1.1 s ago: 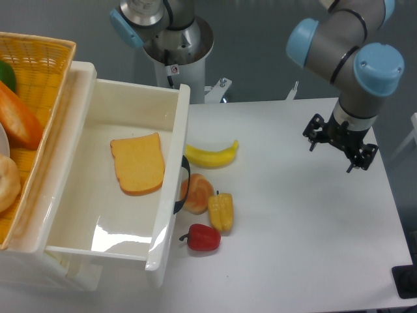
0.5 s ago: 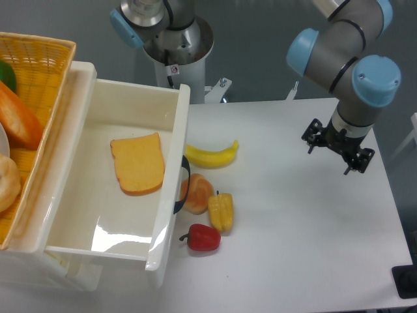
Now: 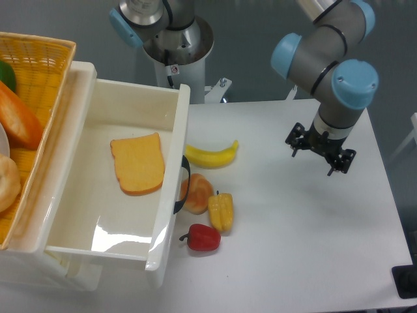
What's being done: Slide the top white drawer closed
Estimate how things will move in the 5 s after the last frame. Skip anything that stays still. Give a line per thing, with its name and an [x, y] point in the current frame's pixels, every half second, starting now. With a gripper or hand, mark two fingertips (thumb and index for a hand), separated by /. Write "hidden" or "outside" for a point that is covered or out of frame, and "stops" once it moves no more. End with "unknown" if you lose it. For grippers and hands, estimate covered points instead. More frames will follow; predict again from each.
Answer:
white drawer with black handle: [117, 176] [117, 176] [117, 176] [117, 176] [116, 176] [112, 174] [100, 173] [85, 173] [70, 172] [52, 171] [42, 169]
slice of toast: [138, 164] [138, 164] [138, 164] [138, 164] [137, 163] [133, 161] [122, 160] [109, 159] [95, 158] [80, 156] hidden
gripper: [329, 170]/[297, 153] [304, 179]/[282, 172] [268, 187]/[268, 187] [222, 196]/[222, 196] [196, 189]/[196, 189] [187, 186]/[187, 186] [179, 184]/[179, 184] [158, 186]/[158, 186] [142, 183]/[142, 183] [126, 181]/[126, 181] [114, 180]/[113, 180]

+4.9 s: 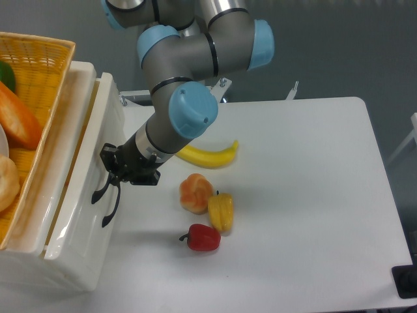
white drawer with black handle: [42, 170] [39, 169] [38, 169] [38, 170] [38, 170] [42, 170] [60, 172] [92, 174] [103, 175] [103, 175] [99, 175]
slice of toast: hidden hidden hidden hidden hidden hidden [85, 158] [115, 159] [127, 158] [163, 131] [176, 135]
human hand: outside outside outside outside outside [125, 227]/[108, 234] [128, 174]/[113, 186] [141, 176]/[129, 172] [141, 173]/[132, 161] [188, 144]/[193, 135] [195, 144]/[208, 138]
gripper: [116, 181]/[115, 180] [112, 181]/[111, 180] [111, 181]/[110, 180] [115, 187]/[112, 185] [172, 192]/[162, 188] [246, 180]/[222, 174] [300, 168]/[263, 162] [331, 159]/[293, 152] [354, 153]/[316, 144] [376, 155]/[339, 141] [380, 155]/[344, 139]

